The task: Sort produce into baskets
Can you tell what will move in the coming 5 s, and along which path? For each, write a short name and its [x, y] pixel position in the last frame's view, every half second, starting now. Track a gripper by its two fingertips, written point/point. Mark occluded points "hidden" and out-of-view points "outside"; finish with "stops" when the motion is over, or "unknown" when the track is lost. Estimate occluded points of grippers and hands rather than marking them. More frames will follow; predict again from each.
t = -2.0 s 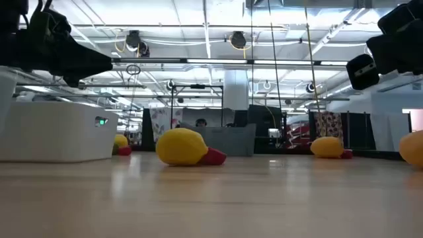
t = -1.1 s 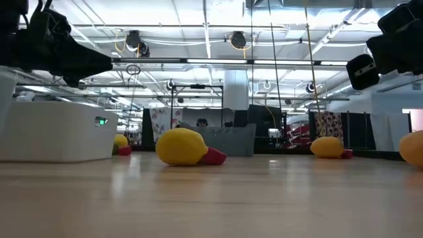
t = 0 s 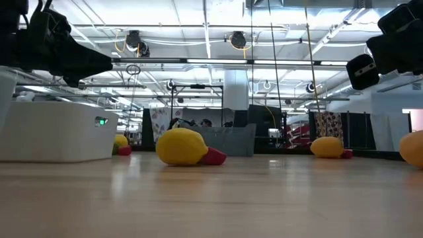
robot's left gripper: [112, 69]/[110, 63] [112, 69]/[110, 63] [112, 69]/[110, 63] [112, 68]/[110, 63] [113, 54]/[112, 46] [123, 47]/[123, 42] [176, 40]/[172, 37] [200, 50]/[192, 44] [217, 85]/[209, 84] [200, 122]/[191, 128] [192, 145]/[182, 159]
robot's right gripper: [368, 43]/[368, 43] [368, 43]/[368, 43] [368, 43]/[368, 43] [368, 42]/[368, 42] [339, 26]/[339, 26] [311, 53]/[311, 53] [294, 53]/[294, 53] [277, 41]/[277, 41] [284, 47]/[284, 47] [285, 51]/[285, 51] [284, 53]/[284, 53]

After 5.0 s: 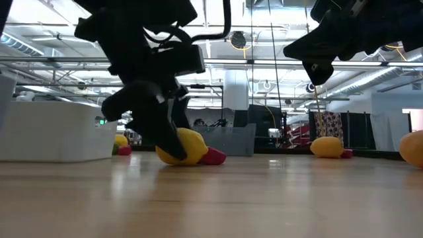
yellow toy lemon: [182, 147] [180, 147] [141, 100] [96, 76] [81, 93] [71, 103] hidden hidden hidden hidden hidden
robot's left gripper: [192, 145]/[182, 159] [191, 149]/[182, 160] [166, 82]/[158, 84] [83, 92]/[77, 91] [80, 105]/[72, 108] [86, 109]/[76, 113] [116, 96]/[118, 100] [106, 111]/[122, 113] [109, 128]/[127, 130] [109, 140]/[128, 142] [104, 147]/[123, 150]
robot's right gripper: [284, 53]/[284, 53] [282, 54]/[282, 54] [282, 52]/[282, 52] [281, 53]/[281, 53] [280, 50]/[280, 50] [279, 48]/[279, 48] [279, 48]/[279, 48] [277, 51]/[277, 51] [277, 52]/[277, 52] [279, 60]/[279, 60] [281, 65]/[281, 65]

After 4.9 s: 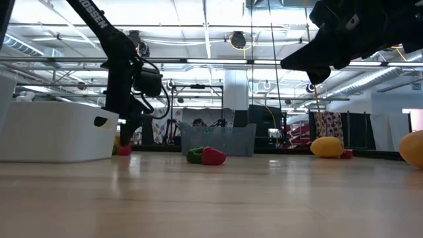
yellow toy lemon: [118, 143] [118, 144] [121, 115] [123, 86] [116, 64] [71, 71] [65, 97] hidden hidden hidden hidden
robot's left gripper: [103, 147]/[122, 150] [107, 147]/[125, 150] [111, 146]/[123, 149] [122, 114]/[133, 112] [118, 71]/[119, 57] [74, 83]/[70, 76] [61, 108]/[54, 108] [66, 119]/[50, 123] [81, 106]/[65, 108] [173, 69]/[168, 60] [228, 43]/[222, 21]
robot's right gripper: [281, 65]/[281, 65] [280, 64]/[280, 64] [280, 63]/[280, 63] [278, 55]/[278, 55] [275, 46]/[275, 46] [275, 45]/[275, 45] [277, 53]/[277, 53] [277, 52]/[277, 52] [277, 52]/[277, 52] [284, 66]/[284, 66] [305, 42]/[305, 42]

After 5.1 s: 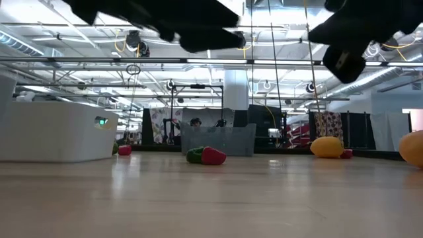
orange toy mango: [421, 149] [421, 149] [421, 149] [421, 149] [421, 149] [419, 149] [412, 149] [404, 149] [396, 149] [378, 148] [375, 148]
robot's left gripper: [243, 44]/[240, 24] [345, 69]/[366, 52] [385, 83]/[422, 76] [376, 103]/[406, 99] [375, 121]/[410, 115] [373, 135]/[409, 133] [377, 143]/[409, 148] [378, 141]/[412, 147] [370, 144]/[401, 149] [353, 137]/[380, 138] [351, 140]/[377, 142]
robot's right gripper: [312, 37]/[312, 37] [393, 41]/[393, 41] outside outside outside outside outside outside [411, 138]/[411, 138] [413, 138]/[413, 138] [413, 152]/[413, 152]

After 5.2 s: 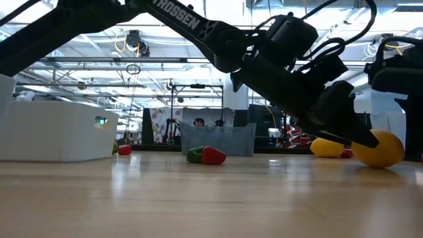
orange toy mango: [377, 149] [360, 146] [350, 145] [354, 147] [353, 147] [346, 145] [296, 108] [212, 58] [133, 57] [74, 79] hidden
robot's left gripper: [352, 141]/[377, 143] [351, 142]/[377, 145] [349, 147]/[373, 150] [347, 148]/[369, 152] [348, 145]/[374, 150] [350, 146]/[368, 150] [301, 113]/[306, 113] [212, 60]/[207, 49] [130, 51]/[125, 39] [66, 98]/[62, 93] [60, 108]/[52, 105]
robot's right gripper: [414, 155]/[414, 155] [379, 147]/[379, 147] [359, 138]/[359, 138] [363, 109]/[363, 109] [358, 103]/[358, 103] [358, 103]/[358, 103] [361, 104]/[361, 104] [348, 101]/[348, 101] [344, 99]/[344, 99] [333, 92]/[333, 92] [328, 92]/[328, 92]

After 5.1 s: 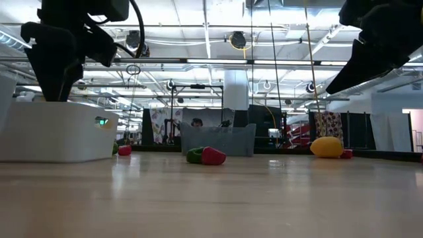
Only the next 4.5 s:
orange toy mango: [327, 147] [327, 147] [327, 147] [327, 147] [327, 147] [327, 147] [323, 139] [309, 128] [245, 96] [151, 47]
robot's left gripper: [60, 108]/[51, 105] [121, 87]/[114, 72] [219, 59]/[219, 49] [241, 55]/[241, 46] [236, 68]/[235, 60] [235, 68]/[234, 60] [203, 65]/[205, 57] [159, 67]/[167, 66] [143, 67]/[155, 65] [117, 75]/[135, 79]
robot's right gripper: [328, 93]/[328, 93] [325, 94]/[325, 94] [319, 96]/[319, 96] [323, 119]/[328, 119] [317, 133]/[327, 131] [324, 149]/[333, 146] [327, 152]/[334, 150] [311, 131]/[319, 131] [236, 92]/[243, 100] [143, 43]/[153, 58]

